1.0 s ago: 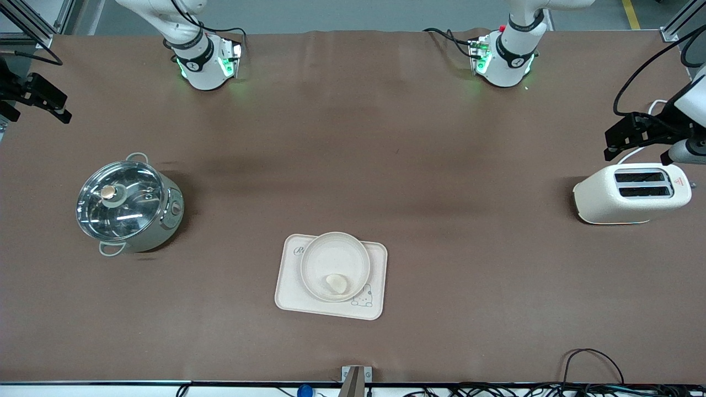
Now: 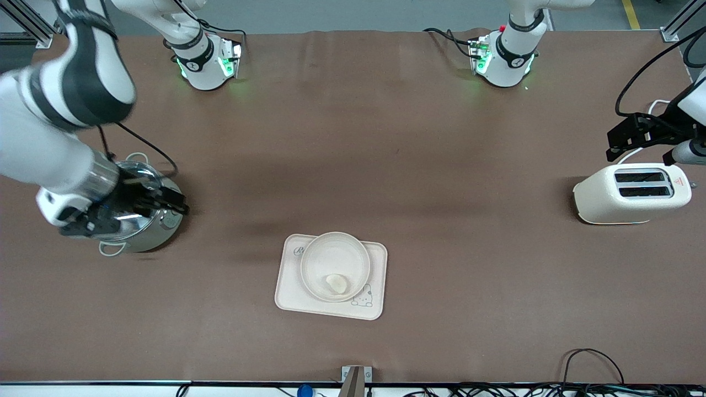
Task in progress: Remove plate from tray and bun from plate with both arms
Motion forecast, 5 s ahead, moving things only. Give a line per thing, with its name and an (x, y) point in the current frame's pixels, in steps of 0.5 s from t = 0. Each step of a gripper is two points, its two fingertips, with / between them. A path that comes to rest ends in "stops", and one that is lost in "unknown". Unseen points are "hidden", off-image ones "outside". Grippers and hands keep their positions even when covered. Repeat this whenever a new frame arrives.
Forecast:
round cream plate: (335, 266) (335, 266) (335, 266) (335, 266) (335, 276) (345, 269) (344, 220) (341, 191) stops
small pale bun: (335, 283) (335, 283) (335, 283) (335, 283) (335, 291) (344, 291) (348, 241) (346, 208) stops
robot's left gripper: (610, 158)/(662, 162) (612, 158)/(664, 162) (618, 158)/(669, 162) (615, 158)/(666, 161) (618, 158)/(669, 161) (617, 158)/(669, 161) (616, 158)/(668, 162) (612, 155)/(663, 159) (535, 159)/(578, 162) (382, 200)/(418, 198) (335, 208)/(365, 204)
robot's right gripper: (149, 212)/(183, 210) (230, 248)/(260, 251) (272, 259)/(299, 265) (290, 269)/(311, 274) (301, 272)/(305, 272) (310, 268)/(312, 269) (311, 225)/(313, 225) (310, 198)/(311, 198) (300, 200)/(313, 196) (182, 211)/(216, 203) (106, 222)/(145, 219)

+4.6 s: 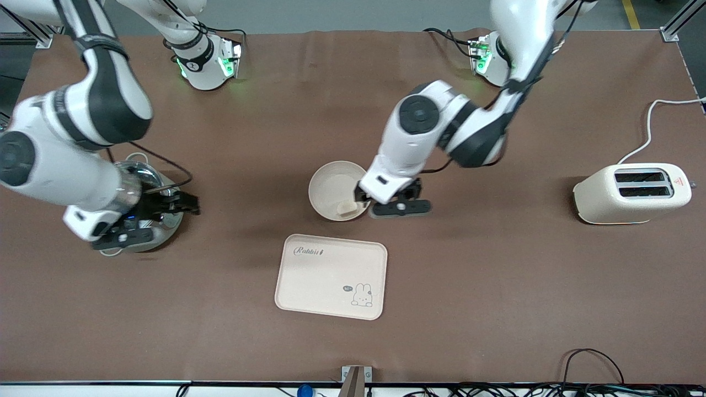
small pale bun: (346, 208) (346, 208) (346, 208) (346, 208) (346, 208) hidden hidden (491, 253) stops
robot's left gripper: (364, 204)/(397, 202) (333, 208)/(362, 204) (332, 209)/(360, 204) (337, 210)/(357, 206) (344, 211)/(348, 210) (383, 224)/(388, 223) (487, 256)/(492, 256) (485, 251)/(503, 254) (489, 253)/(521, 259) (517, 238)/(557, 243) (574, 183)/(620, 187)
robot's right gripper: (158, 218)/(194, 212) (91, 212)/(132, 210) (25, 159)/(72, 159) (31, 149)/(76, 150) (37, 150)/(83, 150) (38, 150)/(84, 150) (40, 151)/(85, 150) stops

